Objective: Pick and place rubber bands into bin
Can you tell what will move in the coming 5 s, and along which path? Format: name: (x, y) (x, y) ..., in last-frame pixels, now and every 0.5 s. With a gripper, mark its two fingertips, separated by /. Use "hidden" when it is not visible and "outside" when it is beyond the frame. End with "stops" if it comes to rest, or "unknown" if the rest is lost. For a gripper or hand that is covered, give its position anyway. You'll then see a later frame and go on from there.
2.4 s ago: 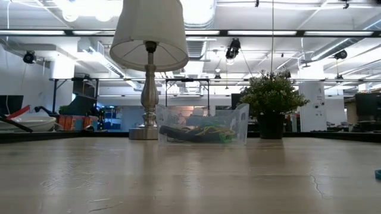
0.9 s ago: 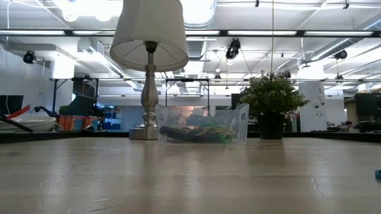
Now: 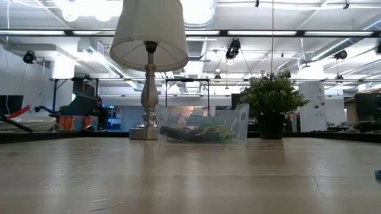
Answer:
thin blue rubber band: hidden hidden (280, 29) (239, 55) (237, 77) (225, 87) (208, 93) (200, 111) (201, 124) stops
robot's right gripper: outside (374, 60)/(374, 60) (284, 4)/(284, 4) (235, 26)/(235, 26) (231, 44)/(231, 44) (225, 60)/(225, 60) (210, 69)/(210, 69) (207, 91)/(207, 91) (217, 94)/(216, 93) (290, 71)/(281, 72) outside

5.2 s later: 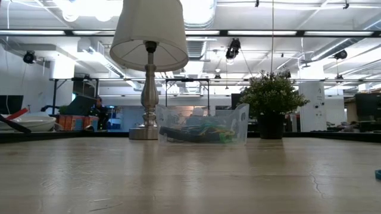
large teal rubber band: (379, 175) (379, 175) (379, 175) (379, 175) (379, 175) (373, 161) (338, 96) (267, 77) (215, 82) (204, 91) (203, 108)
robot's left gripper: outside (176, 1)/(165, 3) (175, 10)/(164, 12) (174, 11)/(164, 12) (174, 11)/(163, 13) (174, 12)/(163, 14) (134, 27)/(121, 26) (79, 42)/(60, 36) (61, 58)/(42, 50) (48, 52)/(26, 40) (48, 52)/(26, 40)
robot's right gripper: outside outside outside outside outside outside (356, 15)/(356, 15) (257, 16)/(257, 16) (215, 48)/(215, 48) (208, 63)/(208, 63) (202, 91)/(202, 91)

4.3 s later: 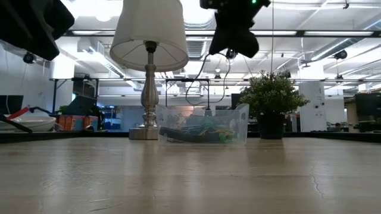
large teal rubber band: (208, 79) (201, 104) (205, 114) (205, 128) stops
robot's left gripper: (51, 53)/(29, 42) (48, 52)/(26, 40) (48, 52)/(26, 40) (52, 37)/(29, 22) outside outside outside outside (128, 8)/(127, 5) (121, 5)/(119, 2) (119, 11)/(117, 8)
robot's right gripper: (211, 51)/(211, 51) (202, 82)/(202, 82) (202, 93)/(202, 93) (202, 92)/(202, 90) (229, 24)/(226, 25) outside outside outside outside outside outside

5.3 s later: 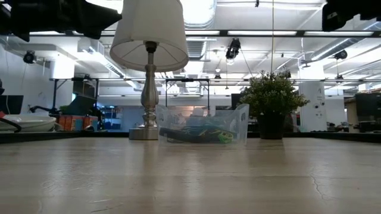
robot's left gripper: (118, 10)/(115, 7) (114, 37)/(111, 35) (101, 27)/(97, 24) (100, 30)/(95, 27) (99, 28)/(94, 24) (99, 35)/(93, 32) (88, 25)/(81, 22) (87, 23)/(80, 19) (85, 22)/(77, 17) (85, 32)/(77, 27) (85, 34)/(77, 30)
robot's right gripper: outside (324, 6)/(318, 9) (319, 22)/(313, 26) (316, 24)/(311, 27) (321, 18)/(315, 21) (322, 22)/(316, 25) (324, 15)/(318, 18) (326, 9)/(319, 12) outside/(330, 1) (330, 32)/(322, 34) (321, 43)/(315, 44)

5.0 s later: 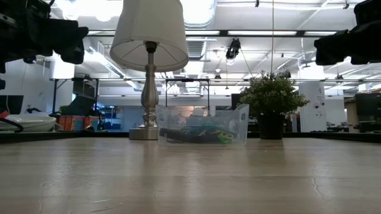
robot's left gripper: (85, 34)/(77, 30) (87, 40)/(79, 35) (88, 44)/(80, 40) stops

